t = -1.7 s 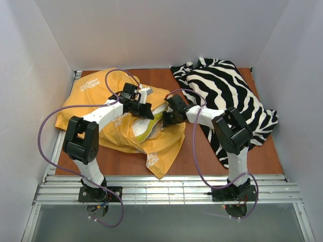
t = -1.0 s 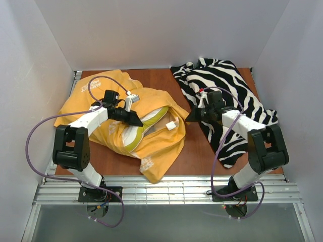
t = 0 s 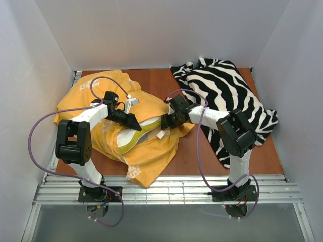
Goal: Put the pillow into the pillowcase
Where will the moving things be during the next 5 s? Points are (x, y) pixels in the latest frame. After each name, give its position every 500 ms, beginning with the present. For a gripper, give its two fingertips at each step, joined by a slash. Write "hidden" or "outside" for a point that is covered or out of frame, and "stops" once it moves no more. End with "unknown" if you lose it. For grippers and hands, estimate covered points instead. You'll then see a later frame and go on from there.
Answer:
orange Mickey pillowcase: (121, 123) (122, 121) (123, 119) (121, 120) (123, 116) (117, 109) (117, 109) (117, 109) (119, 108) (120, 108) (121, 107)
white pillow with green edge: (114, 116) (115, 116) (115, 115) (115, 112) (117, 109) (115, 104) hidden hidden hidden (116, 103) (116, 103)
robot's left gripper: (142, 132)/(142, 132) (143, 130)/(143, 130) (139, 130)/(139, 130) (150, 126)/(150, 126) (155, 122)/(155, 122) (152, 105)/(160, 108) (150, 127)/(154, 135) (147, 131)/(147, 131) (148, 118)/(148, 118) (151, 120)/(151, 120) (151, 121)/(151, 121)
robot's right gripper: (161, 130)/(169, 128) (167, 125)/(169, 124) (182, 112)/(182, 112) (157, 127)/(157, 127) (173, 119)/(183, 113) (174, 133)/(179, 130) (167, 137)/(171, 136) (169, 138)/(173, 137) (164, 122)/(172, 121) (155, 126)/(162, 126) (147, 128)/(158, 128)

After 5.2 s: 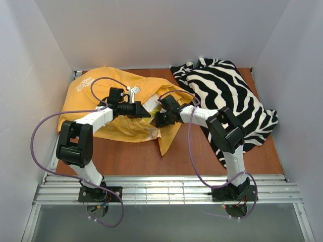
orange Mickey pillowcase: (121, 107) (120, 109) (120, 110) (120, 110) (119, 109) (119, 112) (122, 119) (122, 119) (123, 119) (124, 119) (121, 118)
white pillow with green edge: (116, 103) (117, 103) (118, 104) (118, 104) (118, 104) (119, 107) (119, 111) (119, 112) (119, 112) (119, 112) hidden
robot's left gripper: (152, 120)/(152, 120) (149, 127)/(149, 127) (153, 131)/(153, 131) (154, 131)/(154, 131) (154, 130)/(154, 130) (162, 132)/(162, 132) (147, 130)/(150, 132) (136, 124)/(142, 129) (136, 122)/(142, 127) (144, 125)/(149, 129) (150, 117)/(150, 117)
robot's right gripper: (155, 128)/(156, 128) (169, 126)/(169, 126) (164, 132)/(166, 130) (160, 130)/(167, 128) (163, 131)/(163, 131) (159, 125)/(159, 125) (164, 123)/(164, 123) (164, 128)/(169, 126) (162, 123)/(162, 123) (160, 112)/(160, 112) (158, 120)/(158, 120)

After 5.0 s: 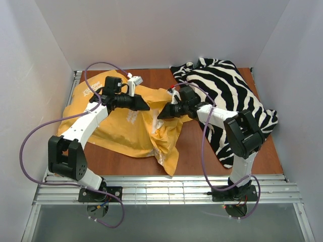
orange Mickey pillowcase: (121, 118) (124, 120) (124, 120) (126, 115) (127, 109) (128, 107) (126, 100) (131, 102) (135, 128) (134, 132) (131, 131)
robot's left gripper: (151, 113)/(151, 113) (155, 129)/(156, 130) (155, 128)/(158, 129) (153, 94)/(160, 99) (80, 112)/(94, 121) (70, 130)/(83, 137) (79, 129)/(79, 129) (59, 100)/(59, 100) (52, 86)/(52, 86) (63, 71)/(76, 76) (81, 109)/(97, 115)
robot's right gripper: (157, 120)/(157, 120) (155, 99)/(158, 99) (177, 122)/(183, 120) (179, 112)/(190, 108) (190, 136)/(199, 124) (181, 136)/(189, 125) (189, 120)/(189, 120) (201, 93)/(201, 93) (203, 84)/(203, 84) (195, 74)/(209, 63) (208, 116)/(222, 107)

